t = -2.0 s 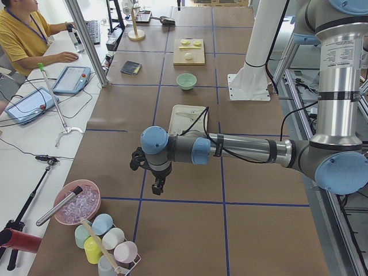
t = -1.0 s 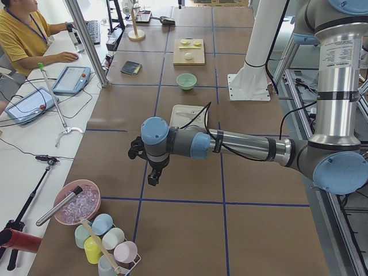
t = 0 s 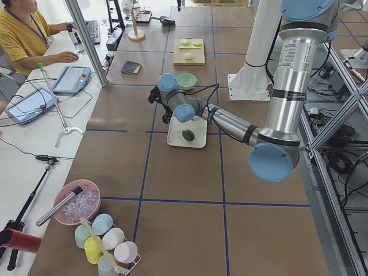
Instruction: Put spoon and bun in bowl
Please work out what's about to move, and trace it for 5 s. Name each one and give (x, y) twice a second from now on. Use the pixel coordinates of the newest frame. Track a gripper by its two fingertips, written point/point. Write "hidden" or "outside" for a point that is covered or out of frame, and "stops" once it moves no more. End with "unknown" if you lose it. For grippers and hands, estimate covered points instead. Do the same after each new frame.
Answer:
white spoon: hidden (187, 114) (187, 114) (187, 114) (187, 112) (187, 105) (185, 91) (182, 74) (181, 77) (180, 80) hidden
robot's left gripper: (169, 122)/(176, 108) (178, 116)/(184, 105) (180, 117)/(187, 107) (181, 118)/(186, 109) (183, 116)/(185, 112) (183, 110)/(184, 109) (181, 90)/(182, 88) (179, 75)/(180, 74) (179, 77)/(181, 72) (174, 81)/(179, 70) (166, 90)/(173, 80)
robot's right gripper: (180, 13)/(180, 10) (182, 14)/(181, 11) (182, 16)/(181, 12) (182, 16)/(181, 13) (182, 17)/(181, 13) (182, 17)/(181, 13) (182, 17)/(181, 13) (182, 17)/(181, 14) (182, 17)/(181, 14) (180, 30)/(180, 26) (184, 47)/(185, 45)

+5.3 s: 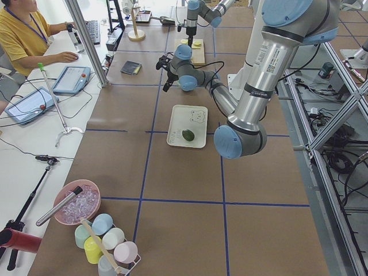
robot's left gripper: (165, 91)/(173, 81) (165, 92)/(172, 81) (166, 90)/(173, 80) (166, 90)/(173, 79) (166, 90)/(174, 79) (167, 90)/(174, 79) (169, 89)/(176, 79) (169, 89)/(177, 78) (169, 91)/(177, 81) (162, 112)/(172, 102) (147, 147)/(160, 137)
robot's right gripper: (190, 54)/(191, 50) (191, 57)/(191, 52) (189, 59)/(190, 54) (190, 59)/(190, 56) (190, 59)/(190, 56) (188, 59)/(188, 58) (185, 65)/(186, 64) (185, 73)/(187, 71) (185, 72)/(188, 68) (179, 48)/(182, 44) (174, 19)/(176, 15)

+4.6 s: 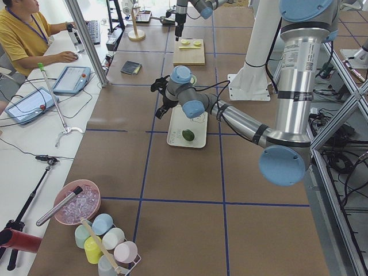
robot's left gripper: (159, 118)/(170, 109) (144, 154)/(158, 143) (153, 176)/(164, 159) (162, 181)/(171, 162) (163, 183)/(172, 165) (162, 189)/(170, 171) (159, 190)/(168, 172) (162, 194)/(168, 174) stops
robot's right gripper: (178, 41)/(180, 38) (175, 14)/(176, 10) (179, 2)/outside (183, 4)/outside (185, 9)/(183, 5) (185, 10)/(184, 6) (185, 10)/(184, 6) (185, 10)/(184, 6) (185, 10)/(183, 6) (184, 10)/(183, 6) (182, 9)/(180, 5)

